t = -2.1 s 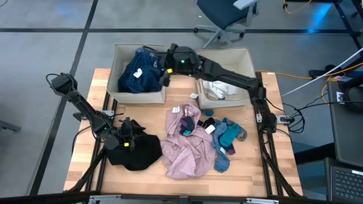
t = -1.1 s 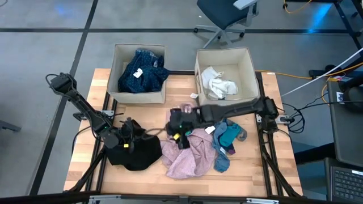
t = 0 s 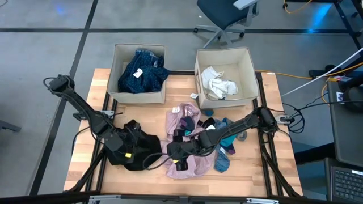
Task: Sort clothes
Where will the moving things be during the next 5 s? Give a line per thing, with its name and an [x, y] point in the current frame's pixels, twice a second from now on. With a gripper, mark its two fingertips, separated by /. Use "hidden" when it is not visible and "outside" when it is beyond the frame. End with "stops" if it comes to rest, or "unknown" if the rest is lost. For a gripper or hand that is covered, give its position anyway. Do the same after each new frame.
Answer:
black striped sock: [207, 124] [207, 124] [207, 124] [207, 124] [207, 124] [207, 124] [206, 121] [205, 118] [204, 114] [213, 88] [220, 69]
robot's left gripper: [151, 142]/[150, 149] [132, 155]/[132, 161] [136, 161]/[136, 167] [145, 159]/[143, 166] [131, 141]/[132, 148] [133, 144]/[133, 150] [135, 144]/[135, 151] stops
robot's right gripper: [171, 157]/[170, 145] [165, 154]/[164, 143] [162, 154]/[160, 143] [168, 150]/[167, 139] [168, 152]/[167, 141] [188, 142]/[189, 130] [202, 132]/[204, 124] [202, 123]/[203, 120] [204, 120]/[204, 120] [215, 86]/[215, 85] [220, 75]/[223, 72]

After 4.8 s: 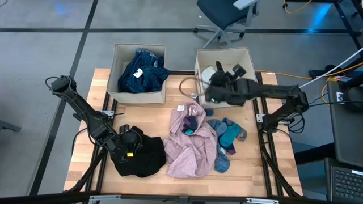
black striped sock: [220, 69] hidden [220, 88] stops
black striped sock: [135, 132] [135, 132] [135, 132] [135, 132] [135, 132] [144, 131] [146, 131] [146, 128] [159, 114] [183, 93] hidden
black garment: [140, 154] [140, 154] [140, 154] [140, 154] [140, 154] [148, 150] [150, 148] stops
robot's left gripper: [136, 142]/[137, 149] [137, 143]/[137, 149] [144, 147]/[144, 153] [138, 152]/[137, 159] [127, 156]/[127, 162] [141, 149]/[141, 155] stops
robot's right gripper: [221, 73]/[222, 73] [214, 84]/[222, 77] [175, 121]/[178, 109] [153, 150]/[153, 138] [148, 151]/[149, 140] [147, 146]/[149, 136] [149, 146]/[150, 140] [150, 141]/[150, 140] [160, 125]/[161, 124] [194, 91]/[195, 90] [216, 75]/[218, 74]

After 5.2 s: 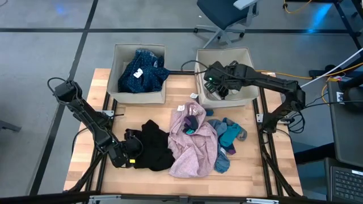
black garment: [150, 148] [150, 148] [150, 148] [150, 148] [150, 148] [151, 147] [152, 143] [154, 135] [162, 120] [182, 92] [209, 66]
purple and teal sock bundle: [190, 125] [190, 125] [190, 125] [190, 125] [190, 125] [190, 125] [191, 124] [194, 122] [197, 121] stops
robot's left gripper: [143, 147]/[143, 153] [142, 148]/[143, 154] [136, 147]/[136, 154] [131, 150]/[131, 156] [130, 156]/[130, 162] [137, 152]/[138, 158] [142, 148]/[144, 155] [142, 145]/[144, 151] [143, 136]/[146, 143] [144, 136]/[147, 142] [148, 131]/[151, 137]
robot's right gripper: [215, 77]/[221, 73] [197, 94]/[205, 84] [172, 137]/[172, 122] [160, 157]/[158, 142] [153, 167]/[152, 152] [154, 155]/[155, 143] [157, 150]/[158, 141] [160, 139]/[161, 137] [164, 113]/[165, 111] [190, 78]/[191, 76] [235, 34]/[238, 32]

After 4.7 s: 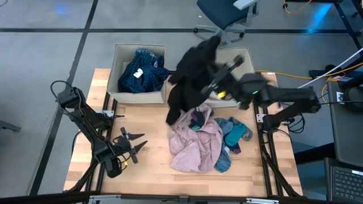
black garment: [193, 78] [219, 58] [233, 51] [226, 64] [220, 76] stops
robot's left gripper: [145, 135]/[148, 141] [150, 130]/[153, 135] stops
robot's right gripper: [205, 61]/[207, 59] [254, 21]/[257, 19] [254, 27]/[257, 26] [241, 50]/[243, 48] [225, 72]/[227, 71] [223, 74]/[225, 73] [223, 75]/[226, 72] [219, 71]/[227, 64] [201, 79]/[206, 71] [196, 83]/[199, 75] [199, 80]/[200, 76]

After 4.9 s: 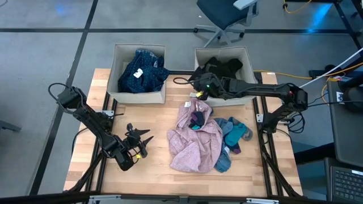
black garment: [218, 78] [219, 76] [220, 75] [220, 75] [221, 75] [224, 76] [226, 78] stops
robot's left gripper: [151, 131]/[154, 136] [151, 131]/[154, 136] [151, 131]/[154, 136] [151, 131]/[154, 136] [151, 131]/[154, 136] [151, 131]/[154, 136] [151, 131]/[154, 136] [152, 130]/[155, 135] [152, 130]/[156, 136] [158, 141]/[160, 147] [165, 139]/[166, 145]
robot's right gripper: [198, 80]/[199, 75] [201, 75]/[201, 75] [195, 80]/[196, 78] [198, 81]/[199, 72] [200, 75]/[200, 73] [216, 63]/[216, 62] [231, 73]/[234, 71] [222, 82]/[231, 74] [215, 100]/[223, 89] [199, 135]/[202, 122] [195, 128]/[198, 116]

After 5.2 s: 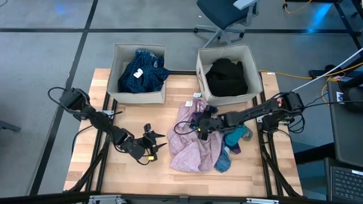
purple and teal sock bundle: [197, 120] [195, 121] [169, 103] [148, 76] [141, 70] stops
robot's left gripper: [165, 136]/[167, 143] [164, 142]/[165, 149] [157, 142]/[158, 148] [157, 141]/[157, 148] [156, 141]/[157, 147] [155, 141]/[156, 148] [155, 141]/[156, 148] [156, 141]/[157, 147] [161, 136]/[163, 143] [167, 139]/[168, 146] [170, 143]/[171, 149]
robot's right gripper: [196, 126]/[198, 116] [196, 120]/[196, 119] [170, 103]/[170, 102] [146, 75]/[147, 74] [142, 68]/[144, 64] [141, 73]/[146, 62] [161, 106]/[162, 93] [182, 132]/[183, 120] [205, 144]/[207, 133] [203, 157]/[205, 145] [193, 139]/[197, 128]

